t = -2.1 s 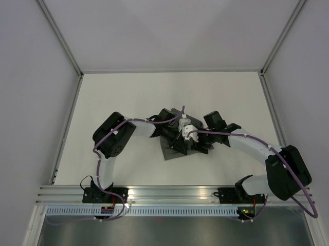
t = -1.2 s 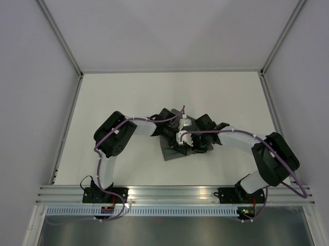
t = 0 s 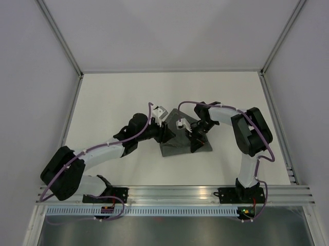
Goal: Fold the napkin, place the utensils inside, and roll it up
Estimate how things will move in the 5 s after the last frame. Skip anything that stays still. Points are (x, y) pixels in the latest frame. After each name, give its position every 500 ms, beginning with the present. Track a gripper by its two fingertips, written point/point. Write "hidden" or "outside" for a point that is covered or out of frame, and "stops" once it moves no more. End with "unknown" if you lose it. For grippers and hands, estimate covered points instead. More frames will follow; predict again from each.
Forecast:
robot's left gripper: (172, 131)/(175, 135) (181, 145)/(184, 151) (184, 146)/(187, 152) (184, 147)/(187, 152) (186, 149)/(188, 152) (190, 149)/(191, 152) stops
robot's right gripper: (191, 151)/(191, 151) (191, 151)/(191, 150) (191, 151)/(191, 151) (191, 152)/(191, 151) (192, 152)/(192, 150) (194, 143)/(195, 138) (202, 131)/(204, 125) (204, 144)/(206, 135) (196, 152)/(197, 140) (194, 155)/(194, 145) (193, 152)/(193, 147)

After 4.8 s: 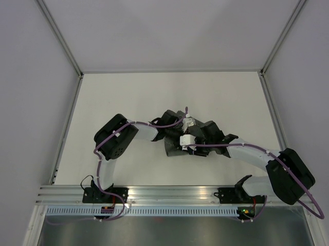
robot's left gripper: (191, 151)/(192, 152) (190, 150)/(191, 152) (190, 150)/(191, 152) (188, 149)/(189, 151) (176, 138)/(178, 141) (161, 125)/(166, 127) (176, 135)/(181, 140) (184, 143)/(187, 150) (186, 144)/(189, 153) (188, 146)/(190, 151) (191, 147)/(192, 152)

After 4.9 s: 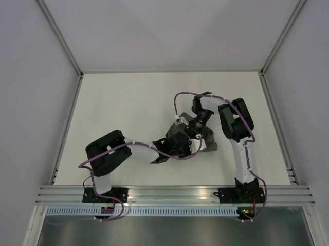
robot's left gripper: (191, 147)/(192, 152) (191, 147)/(193, 152) (191, 147)/(192, 150) (191, 147)/(193, 150) (192, 147)/(193, 150) (191, 147)/(193, 149) (185, 144)/(187, 147) (175, 133)/(178, 136) (163, 122)/(167, 125) (170, 127)/(175, 133) (184, 139)/(188, 148)
robot's right gripper: (193, 151)/(194, 148) (195, 132)/(197, 127) (206, 139)/(208, 130) (198, 150)/(199, 137) (195, 152)/(196, 140) (194, 149)/(195, 145) (191, 149)/(191, 145) (191, 149)/(191, 146) (191, 149)/(191, 146) (192, 149)/(192, 148) (193, 152)/(193, 150)

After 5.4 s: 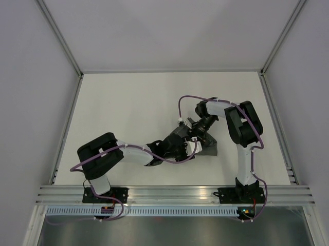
robot's left gripper: (188, 145)/(190, 155) (191, 147)/(192, 154) (193, 150)/(194, 154) (193, 150)/(194, 154) (193, 150)/(194, 153) (195, 150)/(196, 152) (195, 150)/(196, 152) (195, 150)/(196, 152) (192, 148)/(194, 150) (181, 135)/(184, 138) (170, 124)/(175, 129)
robot's right gripper: (194, 153)/(194, 151) (194, 153)/(195, 152) (195, 154)/(196, 152) (199, 139)/(200, 134) (210, 137)/(214, 128) (204, 153)/(205, 141) (199, 155)/(200, 144) (199, 151)/(199, 147) (197, 150)/(197, 148) (195, 150)/(195, 148) (195, 148)/(195, 146)

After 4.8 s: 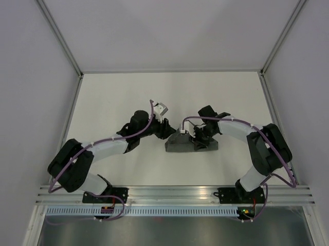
robot's left gripper: (171, 126)/(176, 130) (179, 133)/(184, 140) (187, 138)/(191, 149) (190, 142)/(193, 152) (191, 145)/(192, 149) (194, 148)/(195, 152) (194, 147)/(195, 151) (194, 147)/(196, 149) (194, 147)/(195, 149) (191, 146)/(193, 149) (185, 133)/(187, 136)
robot's right gripper: (195, 149)/(195, 147) (195, 148)/(195, 146) (194, 147)/(195, 146) (194, 147)/(195, 146) (194, 148)/(195, 146) (199, 131)/(201, 126) (213, 133)/(216, 124) (200, 155)/(201, 141) (198, 152)/(199, 141) (197, 150)/(197, 145) (196, 149)/(196, 146)

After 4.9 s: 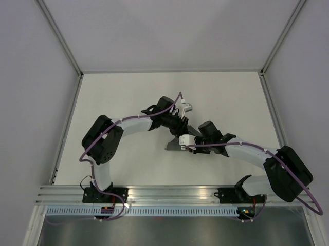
dark grey cloth napkin: (192, 141) (192, 141) (193, 140) (193, 140) (194, 141) (194, 141) (197, 144) (198, 146) (197, 146) stops
robot's left gripper: (187, 136)/(190, 139) (170, 130)/(174, 134) (180, 139)/(185, 146) (186, 140)/(189, 149) (190, 138)/(192, 147) (192, 142)/(192, 145) (195, 145)/(196, 149) (195, 146)/(196, 149) (195, 145)/(196, 148) (194, 145)/(196, 147) (186, 139)/(192, 147)
robot's right gripper: (196, 150)/(196, 146) (196, 148)/(196, 144) (196, 146)/(196, 144) (196, 146)/(196, 144) (196, 146)/(196, 144) (196, 147)/(196, 143) (198, 134)/(200, 127) (211, 135)/(214, 126) (204, 156)/(206, 142) (199, 150)/(200, 140) (198, 148)/(198, 143)

